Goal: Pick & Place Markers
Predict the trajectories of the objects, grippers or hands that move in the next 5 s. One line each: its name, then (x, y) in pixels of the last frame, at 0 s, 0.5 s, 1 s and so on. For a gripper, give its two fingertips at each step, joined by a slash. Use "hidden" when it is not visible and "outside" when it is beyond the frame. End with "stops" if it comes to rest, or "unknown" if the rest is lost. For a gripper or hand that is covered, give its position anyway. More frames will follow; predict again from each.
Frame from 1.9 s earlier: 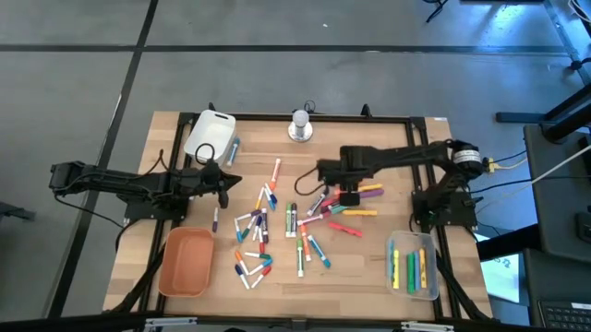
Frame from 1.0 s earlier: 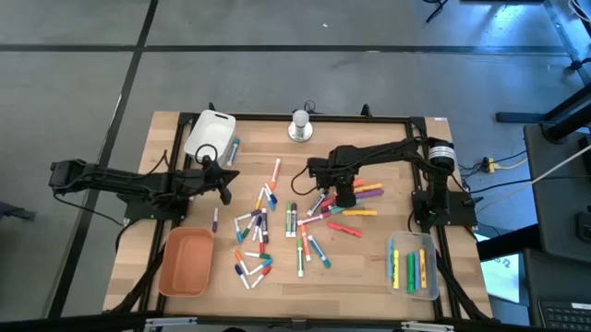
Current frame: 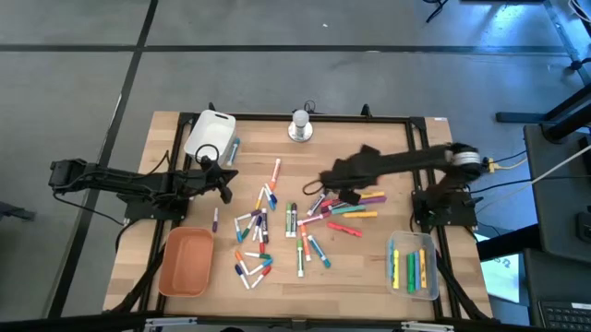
orange marker: hidden (410, 257) hidden (402, 270) (402, 270) (402, 270) (402, 270) (402, 270) (402, 270) hidden (402, 270)
yellow marker: (368, 196) (367, 190) (367, 190) (367, 191) (367, 191) (367, 191) hidden hidden hidden hidden (407, 273)
robot's left gripper: (239, 172)/(239, 172) (241, 177)/(241, 178) (242, 181)/(242, 182) (242, 176)/(242, 177) (243, 174)/(243, 174) (242, 178)/(242, 178) (242, 178)/(242, 178) (242, 179)/(242, 179) stops
robot's right gripper: (358, 173)/(360, 169) (391, 233)/(394, 231) (412, 258)/(419, 256) (398, 247)/(409, 242) (366, 197)/(370, 186) (364, 192)/(363, 184) (362, 190)/(363, 188) (360, 195)/(363, 193) (390, 249)/(393, 248) (406, 270)/(413, 267) (400, 263)/(406, 258)

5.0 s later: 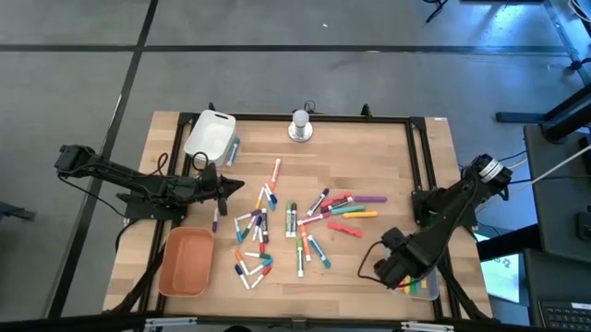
purple marker: (369, 199) hidden (369, 199) (369, 199) (369, 199) hidden hidden hidden (396, 262) stops
robot's right gripper: (400, 263)/(406, 258) (362, 210)/(365, 203) (355, 191)/(357, 184) (374, 200)/(375, 193) (372, 205)/(372, 196) (376, 195)/(377, 192) (375, 206)/(379, 203) (410, 260)/(415, 258) (412, 265)/(423, 260) (366, 210)/(371, 202) (361, 214)/(362, 206)

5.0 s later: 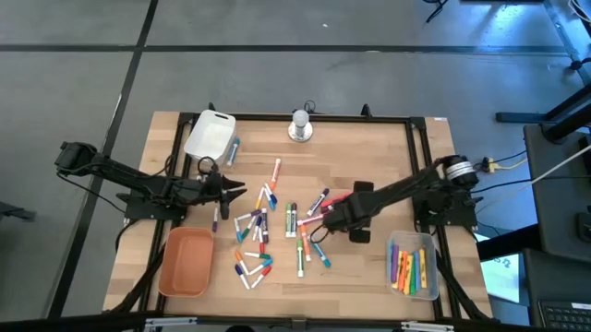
yellow marker: hidden (360, 214) hidden hidden hidden (412, 275) stops
teal marker: hidden (348, 209) (343, 189) (331, 178) stops
pinkish-red marker: (336, 199) (336, 199) (330, 189) (317, 178) stops
dark marker with purple cap: (336, 205) (336, 205) (332, 193) (319, 183) stops
marker with navy cap: (318, 202) (318, 202) (314, 199) (301, 191) stops
white marker with green cap: (288, 219) (288, 219) (288, 219) (284, 219) (275, 219) stops
robot's right gripper: (361, 214)/(362, 206) (365, 218)/(367, 207) (367, 217)/(368, 214) (365, 227)/(368, 224) (421, 264)/(426, 262) (419, 271)/(426, 268) (397, 266)/(408, 257) (350, 229)/(356, 217) (347, 238)/(350, 227) (348, 235)/(349, 232) (381, 238)/(384, 235)

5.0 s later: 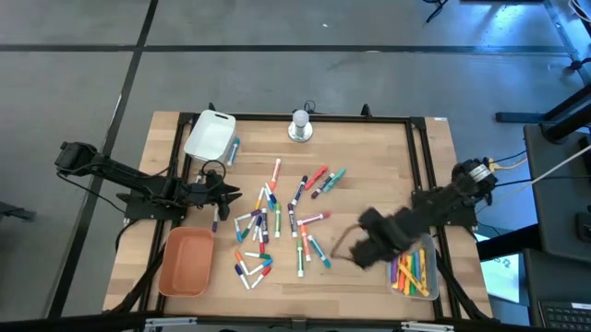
teal marker: (334, 181) (334, 181) (334, 181) (334, 181) (334, 181) (334, 181) (335, 180) (336, 178) hidden hidden (393, 254)
pinkish-red marker: (316, 178) (316, 178) (316, 178) (316, 178) (316, 178) (316, 178) (313, 176) (301, 167) (289, 158) stops
dark marker with purple cap: (323, 185) (323, 185) (323, 185) (323, 185) (323, 185) (323, 185) (320, 183) (306, 170) (295, 162) stops
marker with navy cap: (300, 190) (300, 190) (300, 190) (300, 190) (300, 190) (300, 190) (298, 190) (289, 188) (280, 187) (284, 187) (285, 188)
robot's right gripper: (381, 238)/(384, 235) (422, 261)/(428, 257) (406, 257)/(415, 249) (351, 215)/(350, 205) (338, 173)/(337, 165) (338, 177)/(336, 169) (340, 184)/(338, 175) (349, 195)/(350, 192) (358, 214)/(360, 211) (389, 238)/(393, 235) (406, 266)/(411, 263)

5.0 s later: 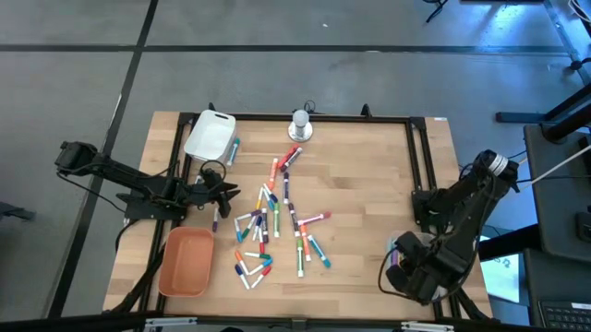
yellow marker: hidden hidden (413, 279) (413, 279) (413, 279) (413, 279) (414, 280) (415, 280) hidden hidden (404, 267)
teal marker: (393, 254) (380, 262) (361, 265) (349, 268) (357, 268) hidden hidden hidden hidden hidden (410, 255)
robot's left gripper: (239, 187)/(241, 191) (240, 183)/(243, 187) (240, 180)/(242, 184) (241, 183)/(243, 187) (241, 183)/(243, 187) (241, 183)/(243, 187) (240, 181)/(243, 185) (240, 180)/(242, 184) (237, 174)/(241, 177) (245, 167)/(248, 171) (277, 158)/(281, 163)
robot's right gripper: (406, 266)/(411, 263) (405, 267)/(414, 260) (371, 249)/(381, 244) (343, 266)/(352, 260) (351, 262)/(353, 259) (362, 247)/(365, 245) (409, 258)/(415, 257) (411, 254)/(417, 252) (396, 250)/(402, 247) (346, 218)/(351, 214) (333, 187)/(337, 183)

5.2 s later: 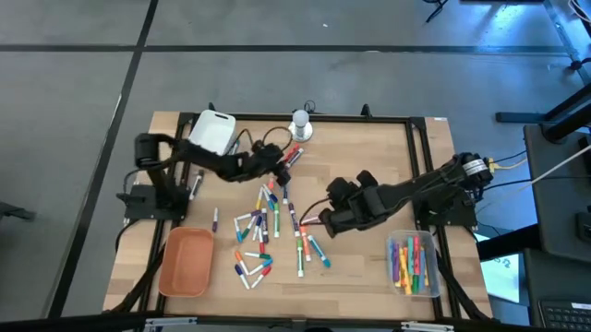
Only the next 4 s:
pinkish-red marker: (288, 156) (290, 155) (289, 158) (297, 174) (306, 190) hidden hidden hidden (404, 255)
robot's left gripper: (285, 154)/(289, 158) (288, 154)/(292, 159) (289, 159)/(291, 162) (303, 180)/(305, 183) (308, 193)/(308, 197) (309, 200)/(308, 204) (304, 193)/(305, 201) (300, 175)/(302, 182) (298, 171)/(300, 178)
robot's right gripper: (334, 193)/(339, 188) (337, 198)/(341, 193) (334, 191)/(339, 187) (323, 196)/(330, 190) (312, 194)/(318, 185) (304, 196)/(306, 192) (318, 198)/(320, 194) (375, 233)/(377, 230) (402, 256)/(407, 251)

